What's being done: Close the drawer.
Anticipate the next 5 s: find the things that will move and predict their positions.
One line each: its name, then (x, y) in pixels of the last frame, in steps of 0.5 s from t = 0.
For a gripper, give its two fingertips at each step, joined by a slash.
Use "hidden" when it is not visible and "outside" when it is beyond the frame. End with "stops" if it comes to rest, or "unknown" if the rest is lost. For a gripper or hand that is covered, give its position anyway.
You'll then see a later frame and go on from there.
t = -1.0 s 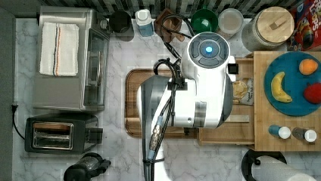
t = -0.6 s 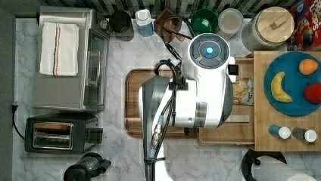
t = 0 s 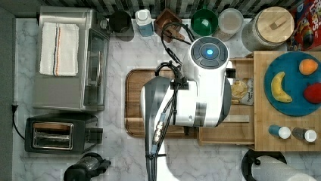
wooden drawer with black handle: (229, 100) (229, 100) (229, 100) (229, 100) (229, 100) (230, 101) (234, 101) (238, 101) (257, 101) (275, 101) (280, 101)
gripper: (195, 93)/(185, 84) (186, 93)/(163, 83) (173, 98)/(158, 94) (164, 100)/(160, 99) (167, 100)/(164, 100) (178, 106)/(174, 106) (186, 106)/(182, 107) (192, 104)/(188, 105) (211, 99)/(207, 99) (235, 99)/(231, 99) (239, 98)/(235, 98)

